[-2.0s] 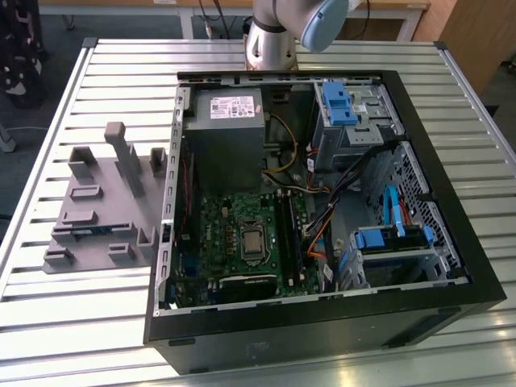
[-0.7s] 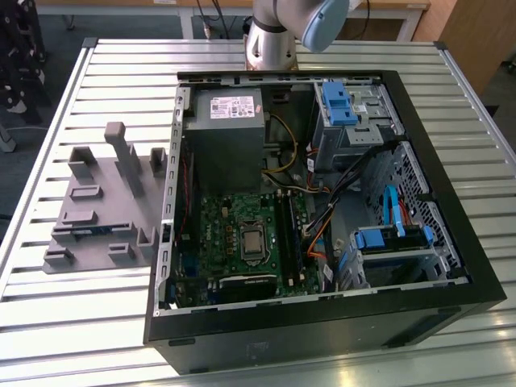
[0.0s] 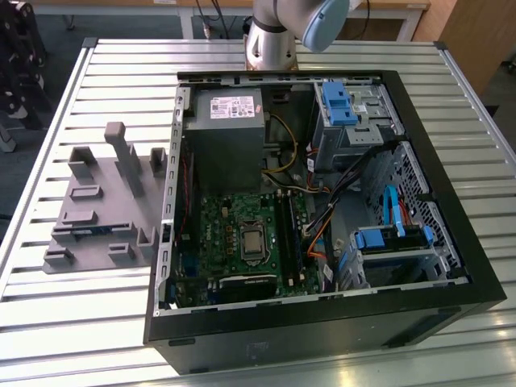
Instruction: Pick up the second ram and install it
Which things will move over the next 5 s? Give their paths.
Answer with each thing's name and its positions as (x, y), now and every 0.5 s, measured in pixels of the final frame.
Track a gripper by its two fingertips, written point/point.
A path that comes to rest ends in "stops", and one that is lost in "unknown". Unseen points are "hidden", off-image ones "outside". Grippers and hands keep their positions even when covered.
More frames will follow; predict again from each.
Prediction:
black two-finger gripper: (38, 128)/(48, 110) (38, 131)/(47, 113) (39, 134)/(47, 115) (39, 135)/(47, 117) (40, 136)/(48, 118) (42, 139)/(50, 121) (43, 142)/(51, 123) (44, 143)/(52, 125) (45, 144)/(53, 126) stops

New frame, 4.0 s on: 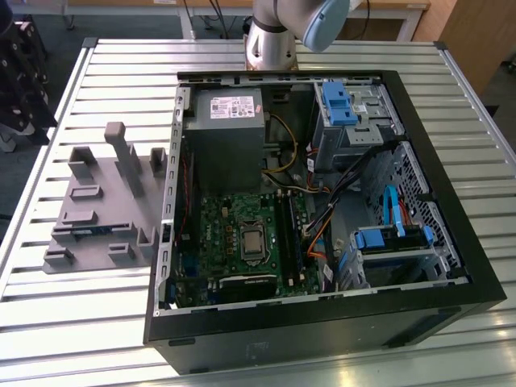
black two-finger gripper: (45, 144)/(53, 126) (46, 146)/(54, 127) (47, 147)/(54, 128) (47, 148)/(55, 130) (48, 150)/(56, 131) (49, 150)/(56, 132) stops

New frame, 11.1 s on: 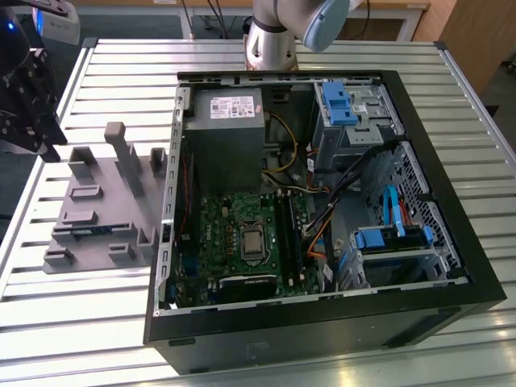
black two-finger gripper: (56, 162)/(63, 144) (56, 164)/(64, 146) (57, 165)/(65, 147) (58, 166)/(65, 149) (59, 168)/(66, 150) (59, 170)/(66, 152) (60, 173)/(67, 155) (60, 176)/(67, 158) (60, 180)/(68, 161) (62, 186)/(69, 168) (64, 193)/(70, 174)

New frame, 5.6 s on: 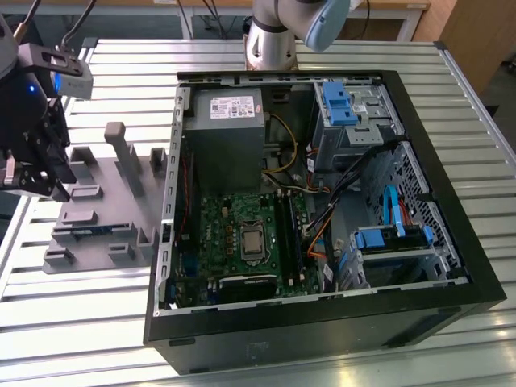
black two-finger gripper: (65, 201)/(72, 182) (68, 205)/(74, 187) (70, 210)/(77, 191) (72, 214)/(79, 196) (75, 218)/(81, 200) (76, 221)/(83, 203) (77, 223)/(84, 206) (78, 224)/(84, 206) (78, 224)/(85, 206) (79, 227)/(86, 209) (81, 229)/(87, 211)

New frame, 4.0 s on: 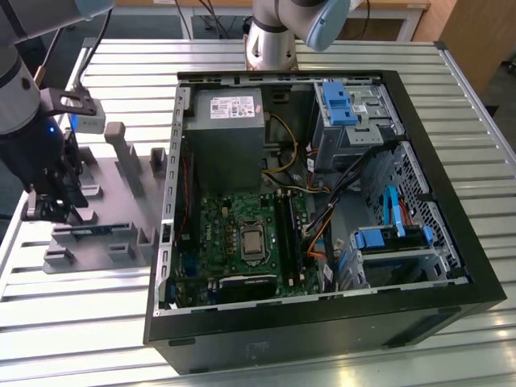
black two-finger gripper: (78, 224)/(85, 206) (79, 227)/(86, 209) (81, 229)/(87, 211) (82, 232)/(88, 214) (83, 234)/(90, 216) (85, 235)/(91, 218) (87, 237)/(92, 220) (89, 235)/(93, 223) stops

